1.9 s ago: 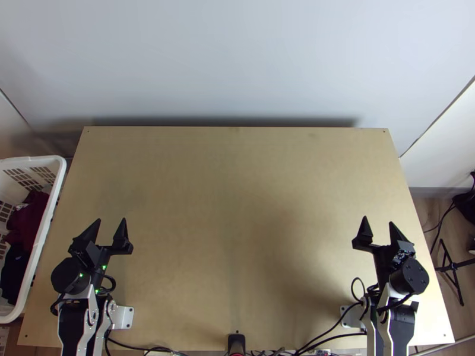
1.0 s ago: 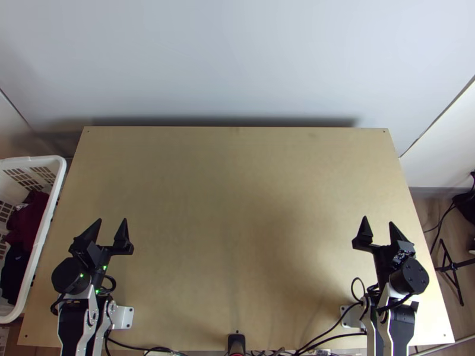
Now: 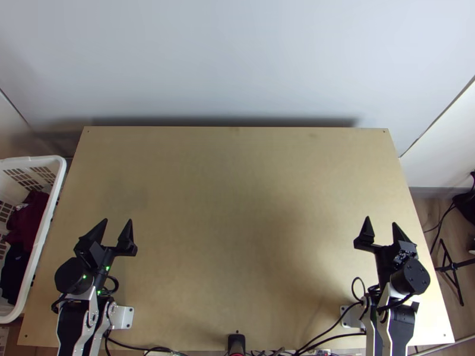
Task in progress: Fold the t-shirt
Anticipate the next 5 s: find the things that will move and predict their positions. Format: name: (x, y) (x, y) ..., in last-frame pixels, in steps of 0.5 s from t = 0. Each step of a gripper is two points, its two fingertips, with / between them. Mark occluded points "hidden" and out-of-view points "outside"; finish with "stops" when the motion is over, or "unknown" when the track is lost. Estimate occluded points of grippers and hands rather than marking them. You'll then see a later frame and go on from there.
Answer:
robot's left gripper: (110, 221)/(135, 222) (108, 221)/(134, 223) (111, 222)/(137, 224) (109, 222)/(135, 224) (108, 221)/(134, 223) (106, 217)/(132, 218) (101, 195)/(128, 196) (94, 151)/(122, 149) (97, 120)/(124, 117) (83, 118)/(110, 113) (29, 153)/(55, 142)
robot's right gripper: (365, 216)/(393, 223) (362, 217)/(391, 222) (360, 217)/(388, 221) (356, 218)/(384, 220) (355, 217)/(384, 217) (363, 208)/(395, 207) (374, 180)/(408, 180) (368, 138)/(406, 136) (349, 116)/(383, 114) (335, 119)/(366, 116) (326, 135)/(357, 131)

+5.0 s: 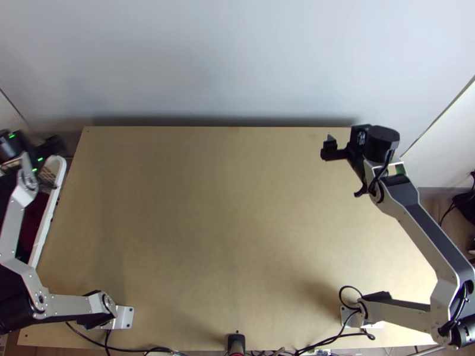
maroon t-shirt: (26, 221) (26, 221) (26, 221) (26, 221) (26, 221) (25, 221) (22, 218) (23, 207) (45, 182) (93, 165) (134, 183)
robot's left gripper: (29, 153)/(55, 142) (0, 196)/(22, 180) (2, 222)/(21, 205) (9, 235)/(27, 218) (16, 239)/(33, 224) (30, 230)/(30, 230) outside (4, 167)/(4, 167) (61, 129)/(61, 129) (159, 134)/(159, 134) (243, 172)/(243, 172)
robot's right gripper: (326, 135)/(357, 131) (328, 156)/(357, 150) (328, 164)/(357, 156) (323, 161)/(353, 153) (324, 160)/(354, 151) (322, 160)/(353, 151) (320, 162)/(350, 153) (323, 163)/(353, 155) (327, 170)/(358, 164) (332, 180)/(362, 176) (344, 185)/(374, 185)

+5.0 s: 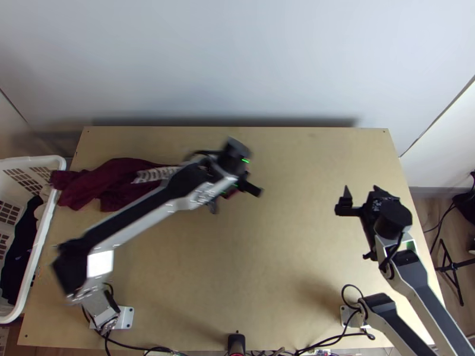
maroon t-shirt: (134, 183) (191, 191) (219, 194) (224, 196) (228, 198) stops
robot's left gripper: (243, 172)/(243, 172) (297, 198)/(297, 198) (328, 203)/(328, 203) (328, 215)/(347, 228) (283, 206)/(304, 218) (243, 183)/(266, 192) (224, 180)/(247, 187) (204, 174)/(228, 180) (196, 176)/(220, 181) (194, 179)/(218, 184) (193, 183)/(217, 189)
robot's right gripper: (344, 185)/(374, 185) (362, 190)/(393, 195) (380, 195)/(411, 204) (391, 198)/(422, 210) (381, 201)/(412, 211) (345, 201)/(374, 202) (319, 197)/(344, 194) (299, 211)/(322, 207) (306, 216)/(329, 212) (319, 218)/(324, 217) (325, 205)/(327, 205)

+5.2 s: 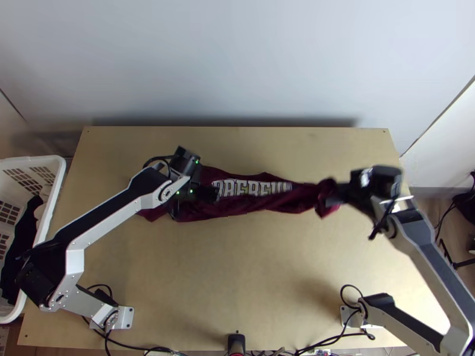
maroon t-shirt: (230, 195) (254, 175) (279, 154) (303, 133) (302, 131) (299, 132) (281, 128) (274, 124) (293, 150) (295, 148) (299, 151)
robot's left gripper: (193, 190)/(216, 197) (203, 195)/(225, 204) (232, 196)/(252, 210) (268, 199)/(288, 217) (259, 185)/(281, 200) (264, 173)/(265, 173) (216, 101)/(216, 101) (184, 117)/(206, 115) (205, 144)/(228, 148) (237, 164)/(258, 174) (271, 157)/(288, 173)
robot's right gripper: (332, 182)/(334, 182) (351, 115)/(351, 115) (345, 76)/(346, 75) (353, 28)/(354, 28) (342, 27)/(343, 27) (342, 44)/(343, 44) (343, 51)/(344, 51) (341, 60)/(342, 60) (343, 60)/(344, 60) (350, 64)/(350, 64) (356, 70)/(356, 70)

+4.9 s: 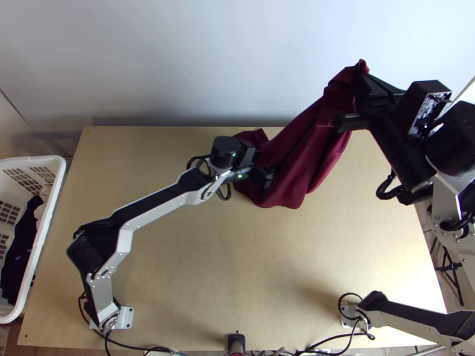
maroon t-shirt: (299, 151) (300, 151) (281, 129) (263, 120) (289, 147) (306, 164) (304, 172) (307, 174) (309, 174) (291, 146) (274, 119)
robot's left gripper: (265, 155)/(283, 170) (282, 159)/(283, 161) (240, 105)/(240, 105) (154, 46)/(167, 49) (182, 108)/(208, 122) (210, 153)/(230, 171) (233, 153)/(249, 170) (242, 170)/(255, 186) (244, 176)/(244, 176) (219, 146)/(220, 147) (118, 87)/(119, 87)
robot's right gripper: (355, 69)/(356, 69) (355, 73)/(356, 73) (358, 73)/(359, 73) (357, 72)/(357, 72) (358, 70)/(359, 70) (347, 80)/(347, 80) (352, 108)/(353, 108) (352, 111)/(353, 111) (357, 109)/(358, 108) (363, 97)/(364, 96) (448, 28)/(448, 28)

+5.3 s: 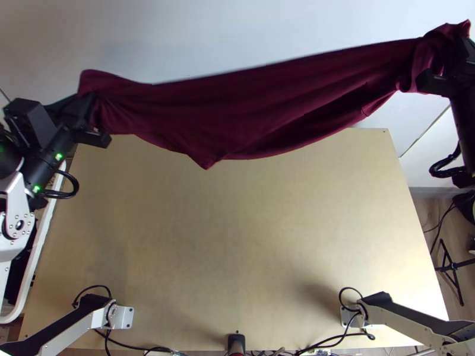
maroon t-shirt: (263, 102) (301, 122) (330, 141) (327, 153) (311, 132) (320, 138) (316, 146) stops
robot's left gripper: (92, 90)/(94, 90) (132, 119)/(133, 119) (196, 187)/(197, 188) (189, 151)/(190, 152) (150, 166)/(171, 163) (176, 184)/(198, 189) (230, 187)/(251, 204) (292, 210)/(312, 232) (308, 213)/(330, 233) (303, 205)/(324, 221) (303, 196)/(307, 198)
robot's right gripper: (456, 27)/(457, 28) (454, 22)/(454, 22) (445, 25)/(445, 25) (428, 32)/(428, 32) (395, 38)/(395, 38) (388, 41)/(388, 41) (369, 49)/(370, 49) (363, 54)/(364, 54) (366, 51)/(366, 51) (372, 47)/(372, 47) (372, 49)/(373, 49)

